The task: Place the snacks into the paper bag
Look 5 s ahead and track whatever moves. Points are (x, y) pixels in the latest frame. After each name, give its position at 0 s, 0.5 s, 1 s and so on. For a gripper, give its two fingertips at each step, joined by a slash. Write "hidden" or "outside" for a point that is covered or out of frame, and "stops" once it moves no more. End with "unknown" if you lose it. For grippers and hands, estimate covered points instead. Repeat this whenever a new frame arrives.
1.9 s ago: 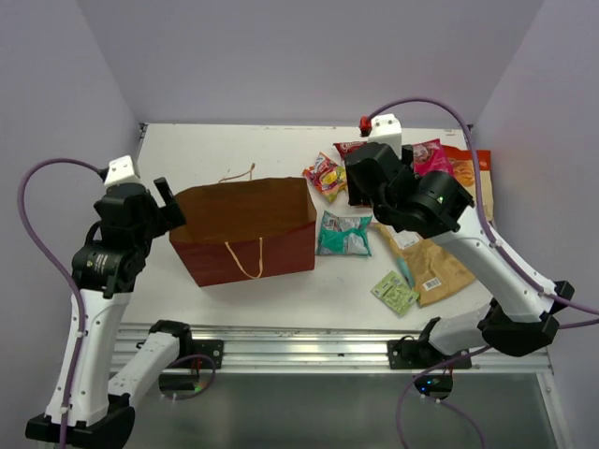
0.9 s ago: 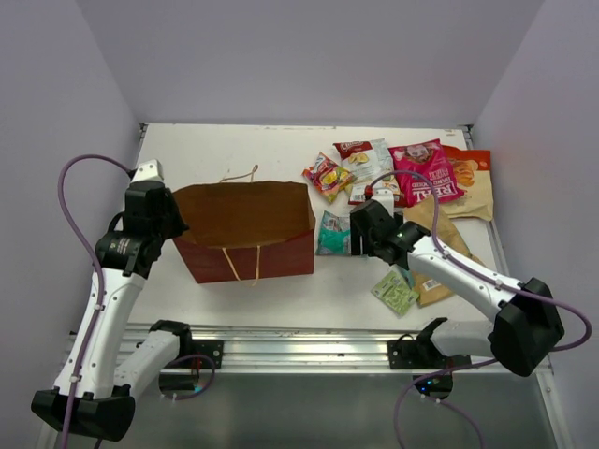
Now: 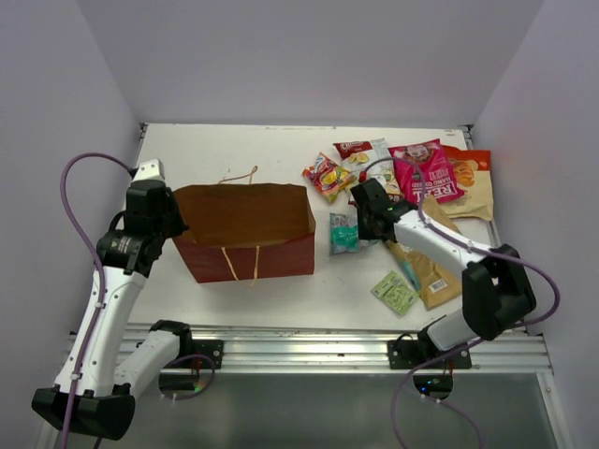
teal snack packet: (354, 232) (298, 138) (257, 201) (265, 229) (265, 229) (265, 229) (265, 229) (265, 229) (267, 241) (263, 240) (261, 244)
brown kraft snack bag: (429, 254) (429, 254) (429, 254) (429, 254) (429, 254) (430, 254) (432, 254) (374, 124) (263, 176) (214, 197) (224, 217)
robot's right gripper: (368, 232)/(368, 232) (333, 121)/(334, 121) (282, 197)/(282, 197) (289, 186)/(322, 173) (385, 240)/(420, 238) (388, 246)/(420, 244) (403, 251)/(403, 251) (389, 138)/(389, 138) (244, 174)/(244, 174) (209, 171)/(209, 171) (210, 189)/(210, 189)

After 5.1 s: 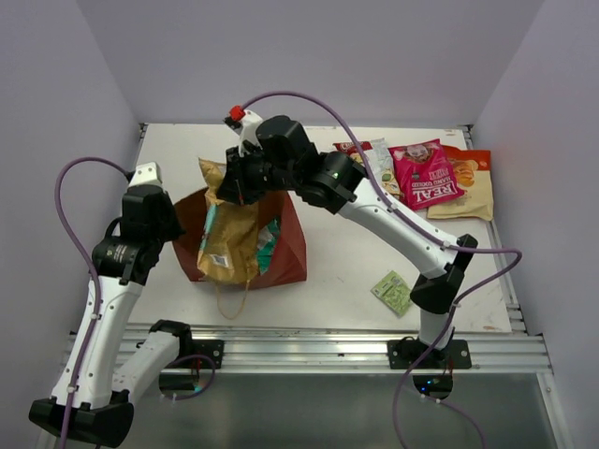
brown kraft snack bag: (230, 224) (243, 209) (238, 208) (238, 189) (239, 183) (246, 205) (239, 226) stops
red and white chips bag: (370, 173) (370, 173) (370, 173) (370, 173) (370, 173) (370, 173) (370, 173) (370, 173) (368, 172) (357, 171) (234, 188)
robot's right gripper: (219, 194)/(219, 194) (244, 174)/(244, 174) (234, 180)/(234, 180) (230, 160)/(230, 160) (229, 155)/(229, 155) (231, 183)/(235, 181) (260, 147)/(301, 134) (348, 172)/(379, 165) (368, 200)/(384, 196) (373, 175)/(373, 175) (257, 180)/(257, 180)

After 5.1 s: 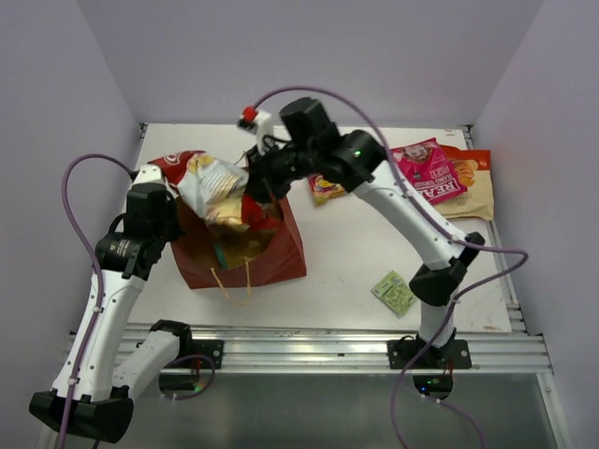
dark red paper bag: (239, 228) (241, 233) (244, 238) (241, 237) (238, 236) stops
brown kraft snack bag: (241, 223) (243, 227) (246, 229) (242, 227) (240, 228) stops
red and white chips bag: (216, 190) (222, 221) (237, 239) (230, 257) (226, 261) (224, 262) (224, 262) (224, 262) (220, 267) (223, 267) (226, 267)
pink crisps bag: (424, 174) (424, 174) (424, 174) (424, 174) (424, 174) (421, 177) (391, 180) (251, 157) (214, 221) (229, 242) (235, 247)
robot's right gripper: (244, 201)/(244, 201) (246, 238)/(246, 238) (277, 253)/(282, 248) (289, 159)/(324, 145) (385, 177)/(416, 173) (409, 191)/(428, 190) (405, 199)/(405, 199) (278, 155)/(278, 155) (232, 248)/(232, 248) (271, 257)/(271, 257) (239, 211)/(267, 189)

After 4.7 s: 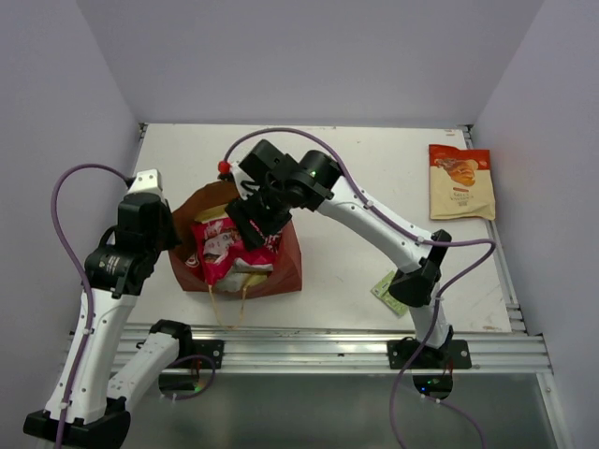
pink crisps bag: (235, 248) (235, 247) (233, 247) (230, 246) (229, 246) (229, 246) (229, 246) (229, 246) (229, 246) (229, 252) (224, 256)
orange and cream chips bag: (461, 182) (461, 182) (461, 182) (461, 182) (461, 184) (461, 188) (461, 192) (454, 189) (291, 167) (206, 232) (201, 254)
robot's right gripper: (248, 248)/(263, 234) (338, 156)/(373, 152) (406, 188)/(435, 187) (436, 200)/(463, 204) (443, 205)/(443, 205) (431, 207)/(453, 212) (428, 213)/(455, 219) (444, 220)/(445, 220) (300, 145)/(300, 145) (258, 234)/(259, 234) (229, 224)/(229, 223)

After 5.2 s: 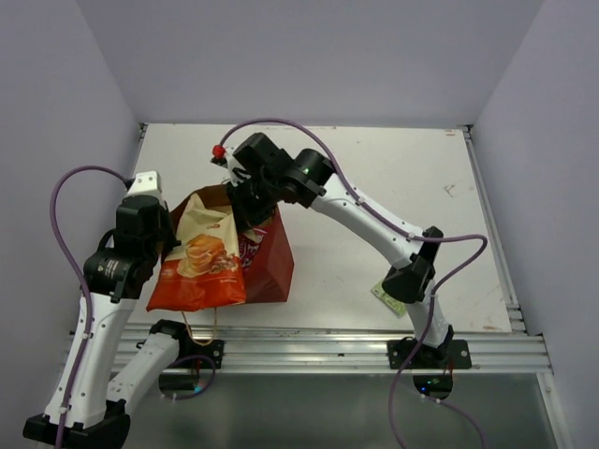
dark red paper bag: (228, 246) (232, 242) (240, 237) (236, 237) stops
red and white chips bag: hidden (217, 278) (228, 272) (221, 274) (221, 274) (221, 274) (221, 274) (220, 275) stops
pink crisps bag: (223, 257) (225, 254) (235, 248) (230, 249) (230, 249) (230, 249) (230, 249) (229, 250) (228, 251) (222, 259) (222, 260)
orange and cream chips bag: (200, 254) (224, 240) (238, 225) (225, 228) (226, 228) (226, 228) (226, 229) (225, 229) (224, 231) (219, 239) (220, 236)
colourful Fox's candy packet: hidden hidden (328, 181) (328, 181) (328, 181) (327, 182) (316, 178) (301, 168) (226, 179) (219, 216) (223, 217)
robot's right gripper: (238, 228)/(239, 228) (267, 214)/(267, 213) (285, 197)/(286, 197) (270, 195)/(296, 182) (331, 151)/(358, 145) (319, 188)/(340, 182) (325, 195)/(330, 193) (317, 184)/(317, 184) (244, 203)/(245, 203) (232, 241)/(247, 222) (320, 230)/(352, 209)

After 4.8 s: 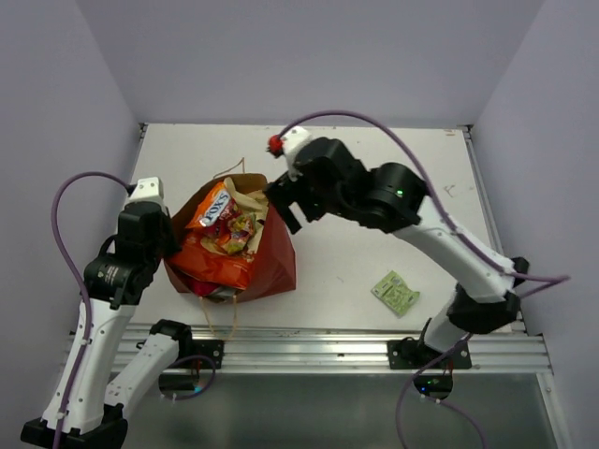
small green packet: (395, 293) (395, 293) (395, 293) (395, 293) (393, 293) (379, 289) (372, 282) (280, 179) (240, 222) (252, 235) (256, 240)
robot's left gripper: (169, 234)/(169, 234) (174, 233)/(174, 233) (182, 233)/(182, 233) (181, 233)/(181, 233) stops
robot's right gripper: (282, 213)/(312, 186) (359, 292)/(391, 283) (380, 292)/(412, 295) (383, 295)/(414, 299) (376, 298)/(401, 301) (356, 293)/(387, 297) (362, 289)/(363, 289) (271, 179)/(271, 179) (232, 228)/(232, 228) (244, 229)/(268, 216) (260, 222)/(284, 210)

